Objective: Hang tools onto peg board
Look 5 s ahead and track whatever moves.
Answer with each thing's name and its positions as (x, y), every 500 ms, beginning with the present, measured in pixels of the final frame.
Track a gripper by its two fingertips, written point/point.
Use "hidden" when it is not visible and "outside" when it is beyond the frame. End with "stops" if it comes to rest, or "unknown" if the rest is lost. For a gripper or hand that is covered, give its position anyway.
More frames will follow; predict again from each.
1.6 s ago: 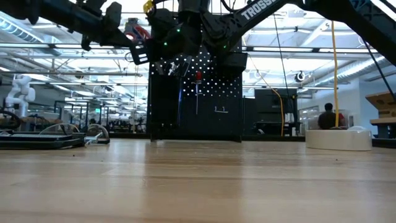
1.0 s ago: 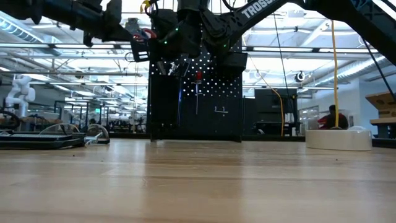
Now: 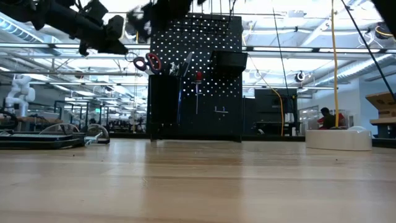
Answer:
robot's left gripper: (128, 50)/(128, 50) (132, 65)/(132, 65) (143, 65)/(143, 65) (155, 63)/(155, 63) (149, 72)/(149, 72) (140, 58)/(140, 58) (138, 33)/(138, 33) (132, 22)/(132, 22) (135, 33)/(135, 33) (154, 48)/(149, 46) (155, 26)/(144, 21)
robot's right gripper: (155, 28)/(163, 22) (222, 39)/(222, 39) (241, 34)/(241, 34) (244, 32)/(244, 32) (243, 32)/(243, 32) (258, 45)/(258, 45) (281, 54)/(281, 54) (343, 81)/(349, 85) outside outside outside

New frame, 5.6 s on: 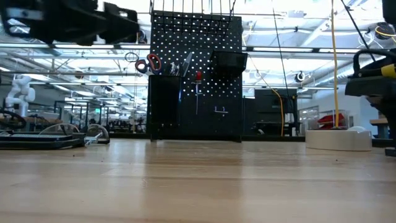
small black tool: (394, 152) (380, 149) (330, 95) (269, 40) (245, 37) (235, 37) (233, 42) (234, 43) hidden hidden hidden
robot's left gripper: (129, 28)/(110, 25) (128, 70)/(119, 74) (130, 76)/(121, 81) (126, 21)/(115, 24) (132, 21)/(122, 23) (130, 26)/(119, 28) (130, 30)/(119, 32) (130, 30)/(120, 32) (130, 30)/(120, 32) (133, 17)/(123, 12) outside
robot's right gripper: outside (379, 154)/(385, 154) (319, 99)/(324, 101) (261, 40)/(266, 43) (237, 35)/(242, 36) (230, 37)/(235, 38) (230, 41)/(234, 42) (230, 43)/(236, 44) (226, 42)/(237, 45) (247, 43)/(256, 45) (287, 82)/(294, 79)

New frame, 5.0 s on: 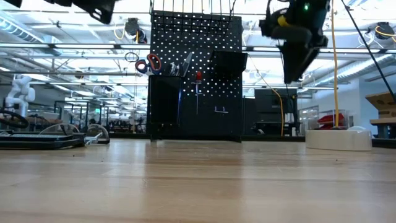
masking tape roll: (338, 140) (338, 140) (340, 140) (332, 136) (283, 116) (242, 98) (224, 103) (224, 107) (225, 109) (223, 118) (226, 113)
robot's left gripper: outside (114, 28)/(109, 24) (114, 30)/(109, 26) (107, 36)/(101, 32) (109, 50)/(103, 46) stops
robot's right gripper: (287, 82)/(294, 79) (316, 116)/(322, 113) (318, 130)/(324, 127) (322, 152)/(330, 150) (288, 138)/(291, 138) (224, 97)/(228, 98) (198, 104)/(202, 103) (206, 112)/(209, 111) (209, 111)/(213, 110) (205, 121)/(209, 120) (209, 115)/(213, 114)

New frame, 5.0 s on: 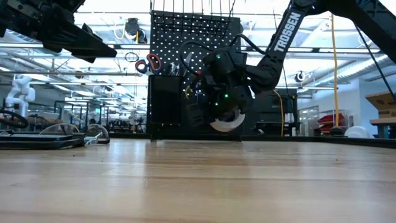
masking tape roll: (226, 113) (225, 119) (224, 120) (224, 120) (225, 118) (225, 118) (224, 117) (223, 118) (222, 120) stops
robot's right gripper: (209, 115)/(213, 114) (206, 117)/(214, 116) (204, 122)/(212, 120) (204, 127)/(212, 125) (206, 130)/(214, 127) (206, 130)/(213, 126) (206, 127)/(213, 123) (203, 125)/(210, 121) (204, 127)/(210, 122) (202, 132)/(212, 124) (201, 133)/(212, 123)

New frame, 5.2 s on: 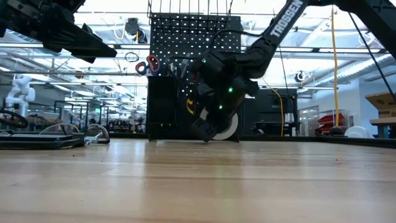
black hacksaw: (38, 141) (38, 141) (38, 141) (38, 141) (38, 141) (40, 141) (46, 136) (53, 136) (59, 143) (62, 146) (73, 145)
robot's left gripper: (108, 49)/(102, 45) (108, 49)/(102, 45) (94, 75)/(90, 69) (69, 101)/(67, 98) (56, 131)/(51, 132) (58, 146)/(53, 148) (60, 148)/(60, 148) (101, 91)/(101, 91) (111, 69)/(111, 69) (112, 44)/(112, 44) (111, 43)/(111, 43)
robot's right gripper: (203, 134)/(214, 124) (202, 103)/(213, 99) (204, 12)/(211, 31) (196, 15)/(198, 37) (196, 24)/(198, 43) (203, 42)/(204, 56) (212, 66)/(214, 76) (211, 65)/(213, 76) (122, 70)/(133, 82) (83, 105)/(97, 105) (94, 147)/(103, 142)

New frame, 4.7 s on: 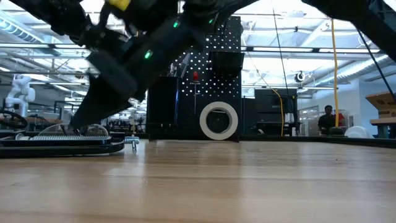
black hacksaw: (62, 146) (80, 145) (119, 101) hidden hidden hidden (191, 2) (191, 3) (194, 4) (198, 4) (202, 2)
robot's left gripper: (111, 43)/(111, 43) (111, 43)/(111, 43) (105, 55)/(105, 55) (93, 76)/(93, 76) (92, 91)/(92, 91) (94, 90)/(94, 90) stops
robot's right gripper: (76, 119)/(89, 117) (113, 154)/(117, 151) (142, 119)/(142, 119) (165, 8)/(166, 9) outside outside outside (203, 3)/(203, 1) (203, 3)/outside (204, 2)/outside outside

